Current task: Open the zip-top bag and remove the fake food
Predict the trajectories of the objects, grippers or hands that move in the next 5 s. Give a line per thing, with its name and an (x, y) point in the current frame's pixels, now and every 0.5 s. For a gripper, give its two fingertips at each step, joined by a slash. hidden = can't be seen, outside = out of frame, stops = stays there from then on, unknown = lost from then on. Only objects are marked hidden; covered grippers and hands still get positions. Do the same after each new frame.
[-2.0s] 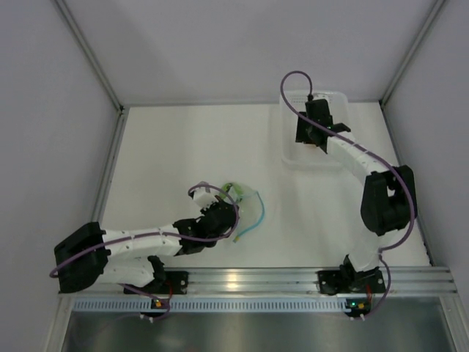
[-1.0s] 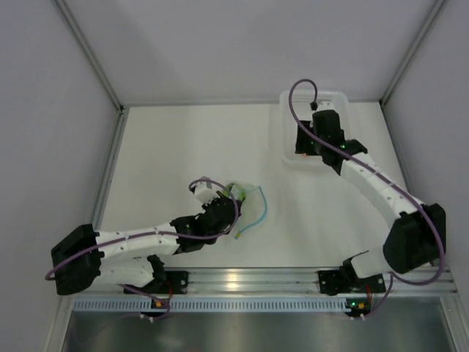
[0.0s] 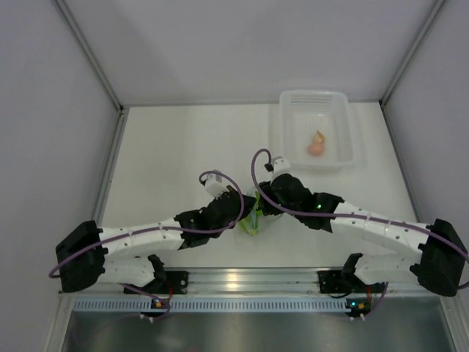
clear zip-top bag with blue seal: (256, 211) (252, 211) (254, 209) (271, 216) (270, 211) (262, 214) (257, 214) (256, 210) (258, 209) (260, 208) (264, 209)
striped toy watermelon: (254, 203) (251, 207) (253, 205) (271, 205) (270, 201) (262, 207) (257, 209) (255, 204) (257, 203) (260, 201) (264, 203)
green oval toy fruit: (248, 224) (249, 222) (251, 221) (269, 229) (265, 225) (260, 225) (257, 221) (256, 218) (259, 217) (263, 216) (267, 217)
pinkish toy egg: (315, 150) (316, 151) (316, 152) (321, 155) (326, 158) stops
robot's left gripper: (254, 199)/(254, 199) (251, 202)/(251, 202) (247, 203)/(247, 203) (268, 202)/(268, 202) (263, 204)/(263, 204) (257, 208)/(257, 208) (248, 209)/(248, 209) (244, 207)/(244, 207) (245, 203)/(245, 203) stops
robot's right gripper: (260, 202)/(270, 199) (253, 201)/(268, 197) (247, 199)/(263, 195) (271, 195)/(289, 191) (279, 201)/(296, 195) (260, 208)/(276, 201) (248, 206)/(265, 196) (243, 203)/(260, 191) (245, 195)/(263, 187) (256, 196)/(275, 186) (258, 204)/(276, 192)

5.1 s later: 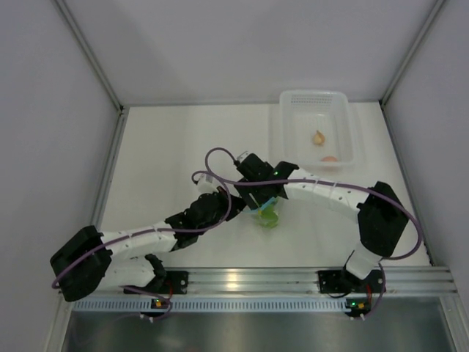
clear zip-top bag with blue seal: (265, 210) (264, 208) (263, 209) (263, 210) (263, 210) (262, 210) (259, 208) (256, 206) (255, 204) (255, 204) (254, 200)
striped toy watermelon: (265, 204) (265, 203) (267, 206) (267, 207) (267, 208) (266, 207) (261, 205) (256, 201) (251, 193) (263, 176) (304, 145)
green oval toy fruit: (268, 218) (268, 216) (266, 219) (265, 220) (265, 221) (265, 220) (263, 219) (260, 217) (259, 215) stops
robot's right gripper: (253, 204)/(270, 190) (253, 194)/(262, 186) (257, 199)/(264, 194) (259, 200)/(264, 196) (265, 201)/(265, 201) (262, 199)/(262, 199) (253, 195)/(253, 195) (249, 194)/(249, 194) (250, 190)/(250, 189) (258, 171)/(258, 171) (306, 136)/(306, 136)

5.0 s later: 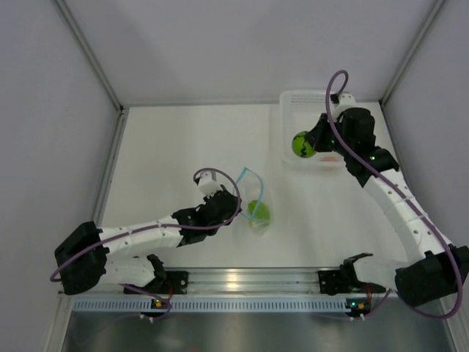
clear zip-top bag with blue seal: (254, 200) (251, 199) (251, 201) (251, 202) (251, 202) (251, 203) (253, 210) (250, 216) (250, 218) stops
striped toy watermelon: (304, 144) (308, 150) (299, 152) hidden (301, 150) stops
green oval toy fruit: (259, 211) (255, 210) (254, 212) (255, 213) (255, 213) (255, 216) (254, 219) (253, 221) stops
robot's left gripper: (239, 199)/(239, 199) (238, 197)/(238, 197) (238, 197)/(238, 197) (240, 198)/(240, 198) (241, 197)/(241, 197) (243, 198)/(243, 198) (242, 201)/(242, 201) (239, 202)/(239, 202) (234, 202)/(234, 202) (231, 206)/(231, 206) (233, 206)/(233, 206)
robot's right gripper: (306, 136)/(306, 136) (311, 140)/(311, 140) (302, 148)/(311, 150) (284, 146)/(293, 145) (251, 192)/(256, 190) (251, 197)/(254, 196) (251, 205)/(255, 204) (246, 215)/(256, 212) (242, 217)/(257, 212) (241, 223)/(255, 218) (244, 221)/(258, 216)

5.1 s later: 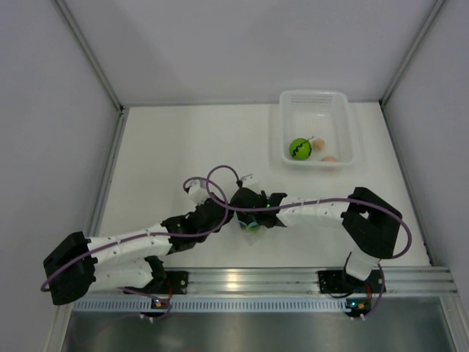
clear zip-top bag with blue seal: (250, 221) (253, 222) (256, 216) (256, 215) (254, 211) (250, 207) (236, 196) (211, 176) (197, 166) stops
green oval toy fruit: (251, 221) (250, 213) (249, 204) (245, 185) (283, 152) (319, 122) (328, 116) (321, 122) stops
small tan toy garlic bulb: (319, 144) (319, 144) (319, 144) (319, 144) (319, 144) (319, 144) (320, 143) (327, 135) stops
robot's left gripper: (234, 206)/(234, 206) (237, 207)/(237, 207) (239, 206)/(239, 206) (241, 206)/(241, 206) (240, 206)/(240, 206) (239, 203)/(239, 203) (224, 193)/(224, 193) (198, 174)/(198, 174) (186, 155)/(186, 155) (194, 147)/(194, 147) (201, 156)/(213, 156)
robot's right gripper: (244, 222)/(258, 216) (244, 213)/(259, 208) (242, 205)/(257, 199) (234, 191)/(250, 187) (252, 166)/(267, 164) (312, 113)/(327, 116) (322, 114)/(337, 116) (318, 114)/(340, 118) (320, 136)/(345, 141) (334, 152)/(361, 153) (330, 169)/(356, 170)

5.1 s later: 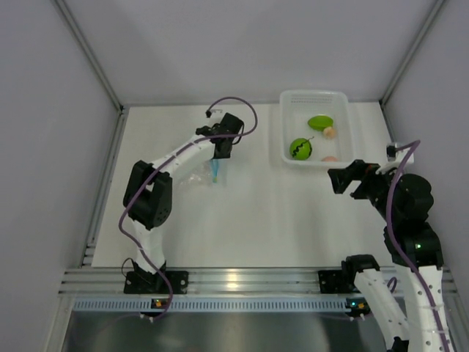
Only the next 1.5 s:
robot's left gripper: (199, 155)/(217, 154) (160, 152)/(188, 144) (127, 181)/(158, 175) (124, 188)/(154, 180)
robot's right gripper: (330, 169)/(356, 170) (334, 177)/(364, 177) (357, 185)/(391, 184) (354, 189)/(388, 188)

